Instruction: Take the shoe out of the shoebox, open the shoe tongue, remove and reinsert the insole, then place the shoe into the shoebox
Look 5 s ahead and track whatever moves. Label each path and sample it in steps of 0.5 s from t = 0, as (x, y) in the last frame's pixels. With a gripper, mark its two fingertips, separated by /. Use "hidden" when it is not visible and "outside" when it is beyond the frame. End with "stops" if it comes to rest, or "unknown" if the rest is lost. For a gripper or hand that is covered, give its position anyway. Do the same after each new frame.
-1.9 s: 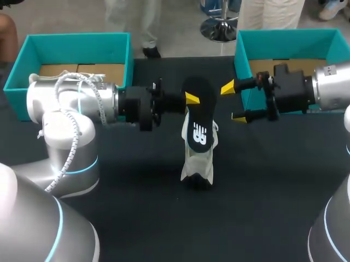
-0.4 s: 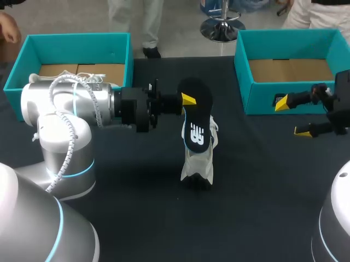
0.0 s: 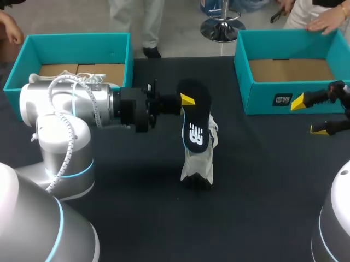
black insole: (195, 115) (195, 116) (185, 119) (183, 115) (180, 113) (180, 113) (181, 121) (178, 139) (179, 142) (180, 144) (181, 145)
robot's left gripper: (194, 103)/(193, 105) (193, 105)/(193, 107) (186, 110)/(185, 112) (182, 112)/(181, 115) (178, 112)/(178, 115) (178, 113)/(178, 115) (179, 119)/(179, 121) (179, 137)/(178, 139) (180, 140)/(179, 142) (181, 141)/(181, 143) (182, 143)/(181, 145)

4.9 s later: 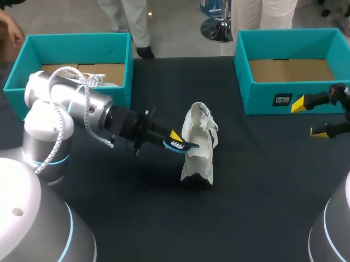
black insole: (180, 145) (183, 147) (183, 142) (187, 144) (190, 145) (192, 145) (196, 146) (197, 146) stops
robot's left gripper: (181, 143)/(180, 145) (184, 144)/(184, 146) (185, 140)/(184, 142) (188, 142)/(187, 144) (191, 143)/(190, 145) (194, 144)/(193, 147) (196, 146)/(196, 148) (197, 146)/(197, 148) (201, 143)/(200, 145) (203, 142)/(202, 148) (198, 144)/(197, 148)

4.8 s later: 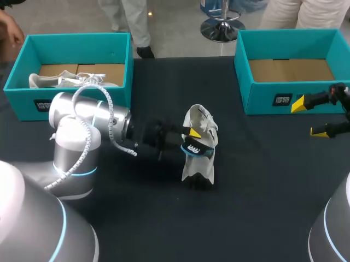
black insole: (198, 147) (199, 146) (201, 145) (200, 145) (199, 144) (200, 143) stops
robot's left gripper: (201, 139)/(199, 149) (197, 146)/(197, 148) (200, 144)/(200, 146) (203, 140)/(201, 147) (197, 146)/(197, 148) (200, 146)/(200, 148) (202, 138)/(199, 149) (198, 146)/(197, 147) (200, 144)/(200, 146) (200, 141)/(199, 147) (199, 145)/(199, 147)

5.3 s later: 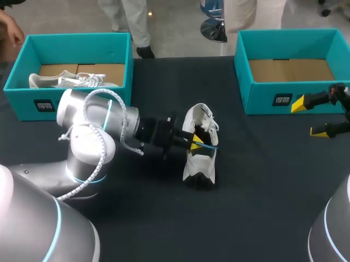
robot's left gripper: (201, 144)/(201, 146) (202, 138)/(200, 145) (199, 147)/(199, 148) (199, 146)/(199, 147) (198, 141)/(196, 147) (197, 149)/(197, 149) (198, 142)/(194, 151) (194, 145)/(194, 145) (188, 144)/(188, 145) (185, 147)/(185, 147) (185, 143)/(185, 143)

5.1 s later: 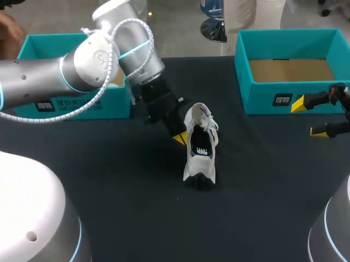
robot's left gripper: (185, 143)/(185, 143) (189, 140)/(189, 140) (194, 148)/(194, 148) (196, 158)/(196, 158) (200, 155)/(200, 155) (200, 162)/(200, 162) (202, 169)/(202, 169) (203, 166)/(203, 166) (205, 171)/(204, 171) (207, 164)/(206, 164) (206, 160)/(206, 160)

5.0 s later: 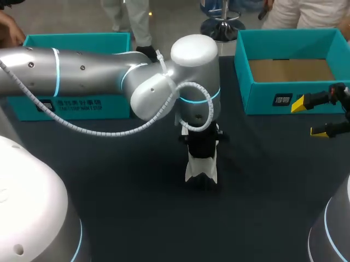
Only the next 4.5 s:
robot's left gripper: (206, 160)/(206, 160) (206, 154)/(206, 154) (205, 140)/(203, 140) (209, 139)/(192, 139) (215, 135)/(187, 136) (215, 126)/(188, 128) (212, 109)/(186, 111) (200, 99)/(194, 99) (201, 104)/(201, 104) (197, 117)/(196, 117)

